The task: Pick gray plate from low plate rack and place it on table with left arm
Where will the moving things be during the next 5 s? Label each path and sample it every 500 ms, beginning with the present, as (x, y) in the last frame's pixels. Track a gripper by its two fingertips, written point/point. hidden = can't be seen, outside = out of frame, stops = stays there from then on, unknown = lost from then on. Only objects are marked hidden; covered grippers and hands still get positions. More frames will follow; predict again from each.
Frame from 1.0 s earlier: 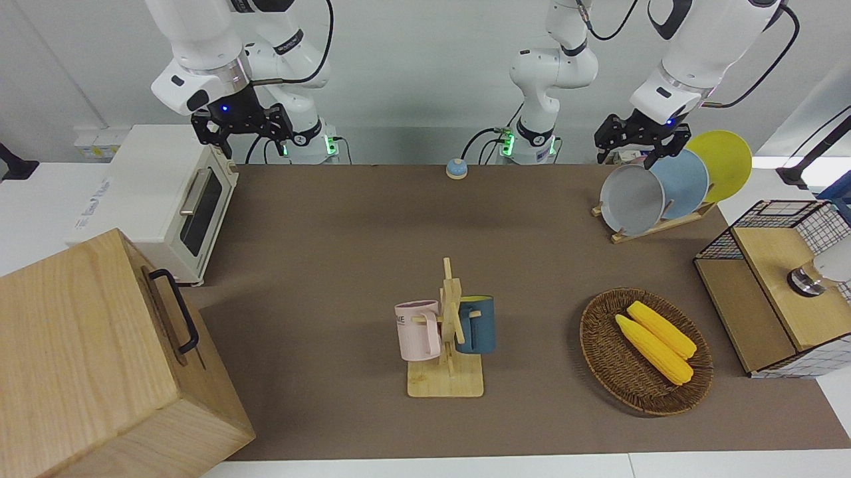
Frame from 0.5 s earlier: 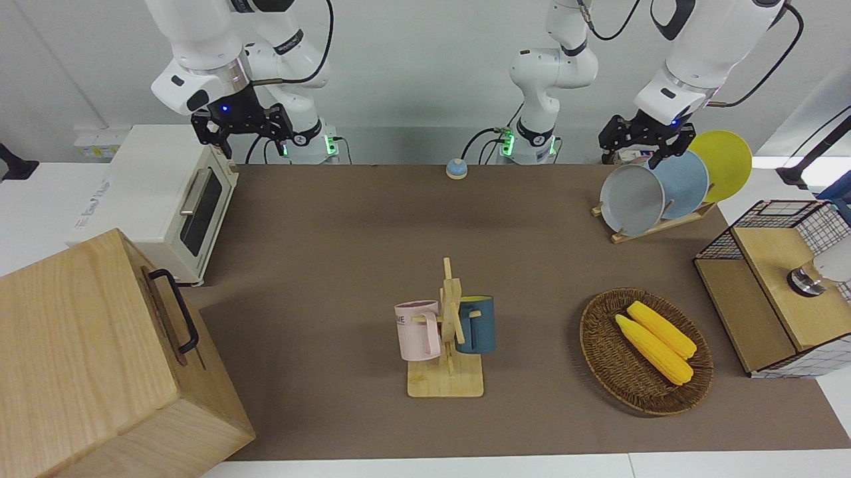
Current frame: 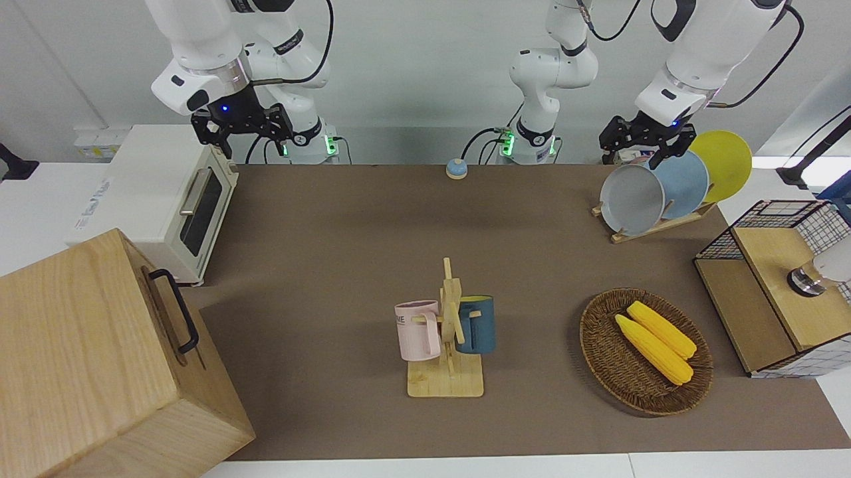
gray plate: (632, 200) (632, 200) (632, 200) (632, 200) (632, 200) (632, 200) (632, 200) (632, 200) (635, 197) (637, 194) (647, 180)
right gripper: (605, 163)/(652, 169) (607, 165)/(654, 169) (601, 158)/(645, 161) (618, 167)/(662, 165) (637, 177)/(679, 173) (637, 184)/(676, 178) (640, 189)/(661, 185) (643, 192)/(650, 189) (648, 188)/(653, 186) (652, 185)/(657, 183) (664, 169)/(668, 168)

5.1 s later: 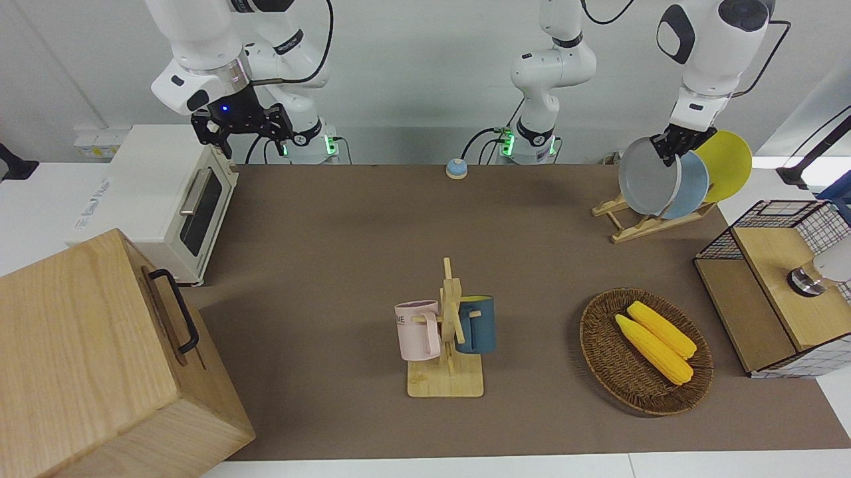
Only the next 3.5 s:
gray plate: (649, 177) (635, 176) (602, 182) (576, 192) (550, 203) (533, 212) (532, 219) (532, 220)
right gripper: (666, 166)/(670, 165) (653, 167)/(657, 165) (622, 175)/(626, 177) (596, 187)/(599, 189) (569, 199)/(572, 201) (553, 207)/(562, 211) (558, 206)/(584, 215) (589, 191)/(627, 199)

